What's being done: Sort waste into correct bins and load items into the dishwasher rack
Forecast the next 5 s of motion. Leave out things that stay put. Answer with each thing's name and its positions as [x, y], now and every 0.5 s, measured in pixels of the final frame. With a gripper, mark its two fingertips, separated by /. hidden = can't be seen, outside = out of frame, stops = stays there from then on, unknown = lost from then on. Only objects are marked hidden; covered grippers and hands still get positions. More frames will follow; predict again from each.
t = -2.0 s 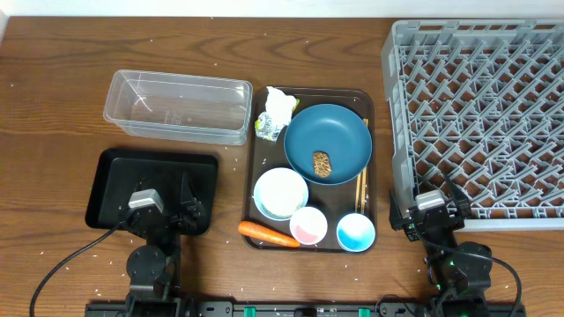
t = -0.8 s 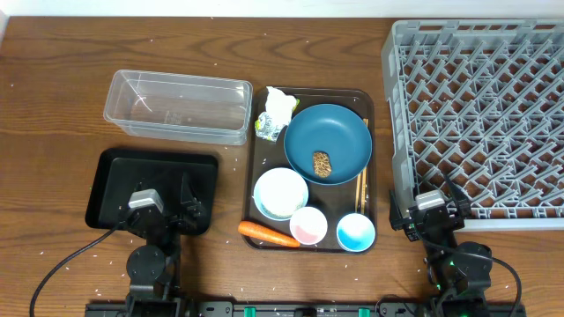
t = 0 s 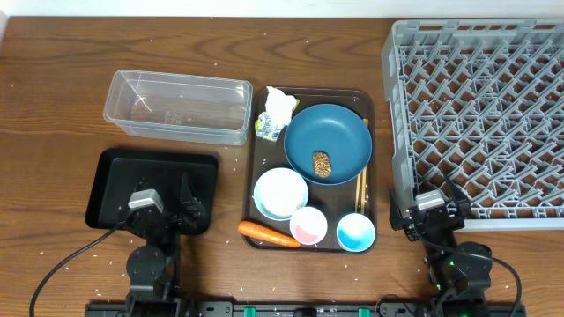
robot's left gripper: [142, 184]/[186, 175] [130, 172]/[177, 164] [119, 128]/[174, 122] [159, 97]/[209, 96] [177, 109]/[223, 105] [234, 174]/[273, 178] [231, 182]/[271, 189] [247, 185]/[284, 197] [272, 213]/[296, 228] [276, 226]/[276, 227] [286, 209]/[288, 210]
robot's right gripper: [392, 190]/[439, 175] [396, 178]/[448, 164] [411, 144]/[470, 127] [384, 119]/[431, 103] [377, 107]/[420, 101] [362, 117]/[405, 120] [359, 122]/[402, 126] [359, 122]/[401, 128] [361, 129]/[403, 135] stops

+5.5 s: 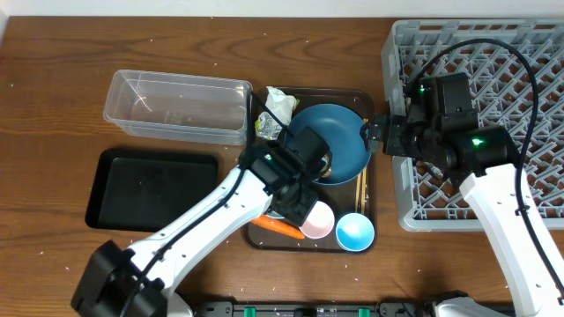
pink cup: [316, 219] [311, 219] [310, 219] [293, 142] [272, 104] [277, 105] [282, 107] [291, 113] [314, 108] [340, 98] [367, 89]
robot's left gripper: [287, 201]/[307, 214] [295, 216]/[301, 220] [296, 216]/[297, 217] [263, 129]/[264, 129] [274, 109]/[275, 109] [290, 111]/[290, 112] [278, 104]/[278, 104] [290, 112]/[290, 112] [299, 117]/[299, 118] [302, 115]/[304, 121] [256, 91]/[259, 94]
robot's right gripper: [364, 131]/[407, 137] [364, 131]/[407, 137] [365, 132]/[408, 139] [369, 131]/[409, 139] [333, 115]/[355, 103] [320, 125]/[333, 99] [320, 143]/[320, 108] [305, 141]/[311, 105] [304, 137]/[310, 101] [305, 133]/[308, 109] [371, 97]/[384, 90]

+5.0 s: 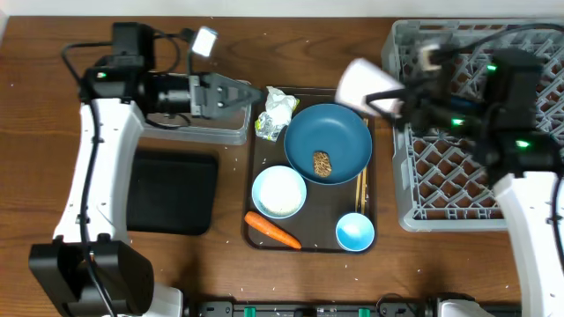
pink cup: [368, 88] [522, 112] hidden hidden hidden [559, 177] hidden hidden hidden hidden hidden
robot's left gripper: [253, 90]/[256, 93] [248, 89]/[252, 92] [247, 90]/[252, 92] [247, 93]/[254, 95] [265, 102]/[274, 105] [264, 106]/[277, 109] [285, 165]/[309, 178] [320, 205]/[338, 222] [333, 206]/[346, 225] [330, 216]/[337, 224] [326, 228]/[327, 229]
robot's right gripper: [379, 95]/[394, 91] [521, 112]/[539, 131] outside outside outside outside [462, 104]/[487, 124] [455, 103]/[485, 123] stops

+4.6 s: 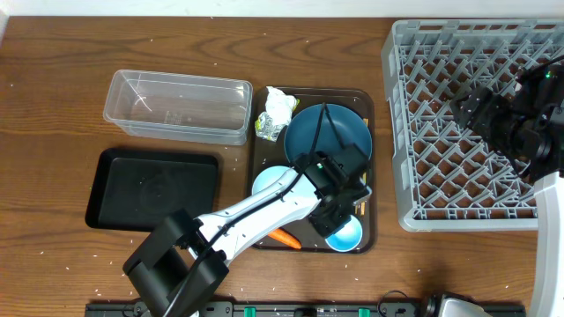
light blue cup: [344, 232] [345, 233] [347, 234] [345, 229] [309, 124] [296, 98] [300, 98] [309, 103] [312, 104] [307, 104] [300, 105]
robot's left gripper: [326, 221]/[332, 230] [327, 228]/[327, 229] [336, 224]/[337, 225] [334, 217]/[335, 218] [276, 110]/[277, 111] [275, 97]/[275, 97] [276, 97]/[276, 97] [288, 104]/[288, 104] [289, 98]/[289, 98] stops
robot's right gripper: [454, 102]/[486, 124] [454, 102]/[486, 124] [454, 102]/[486, 124] [454, 102]/[487, 125] [420, 106]/[450, 113] [328, 137]/[347, 110] [320, 129]/[336, 87] [317, 124]/[331, 75] [319, 146]/[318, 92] [320, 144]/[316, 96] [316, 144]/[312, 99]

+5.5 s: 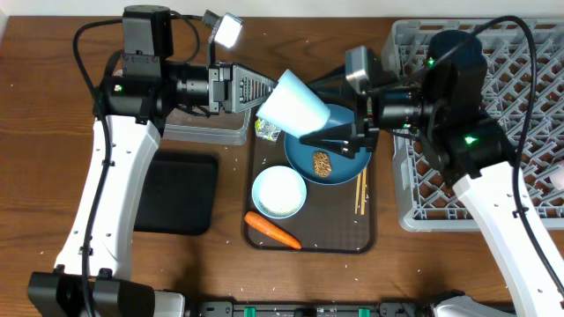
light blue cup: [293, 106] [299, 98] [354, 76] [467, 62] hidden hidden [560, 126] [556, 133] [556, 133] hidden [556, 133]
robot's left gripper: [284, 89]/[284, 89] [285, 87]/[285, 88] [253, 65]/[254, 70] [247, 63]/[248, 67] [247, 64]/[248, 67] [256, 71]/[257, 74] [255, 70]/[257, 73] [255, 69]/[257, 72] [247, 90]/[260, 87] [234, 157]/[258, 159] [239, 185]/[260, 189]
robot's right gripper: [300, 136]/[301, 93] [296, 118]/[299, 90] [348, 81]/[362, 66] [498, 75]/[520, 90] outside outside outside outside [560, 6]/outside [394, 69]/[435, 85] [367, 94]/[408, 106]

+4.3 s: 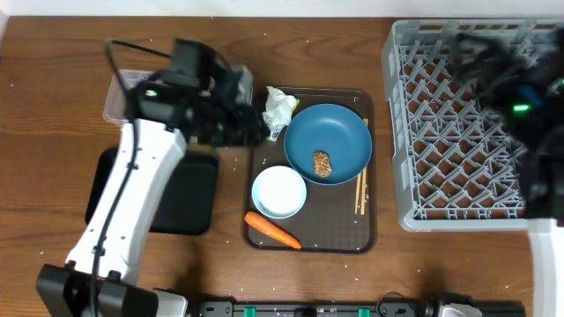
robot's left gripper: [245, 137]/[268, 138] [231, 179]/[253, 181] [243, 182]/[263, 187] [245, 184]/[263, 189] [285, 207]/[301, 219] [289, 204]/[305, 219] [228, 129]/[257, 138] [209, 142]/[238, 145] [275, 176]/[300, 190] [303, 191]/[324, 207] [307, 198]/[314, 201]
robot's right gripper: [440, 46]/[475, 68] [379, 77]/[420, 91] [354, 115]/[386, 124] [345, 120]/[376, 127] [344, 119]/[376, 126] [343, 119]/[376, 126] [340, 119]/[378, 127] [339, 114]/[377, 121] [339, 113]/[376, 121] [332, 116]/[370, 124] [331, 118]/[369, 126]

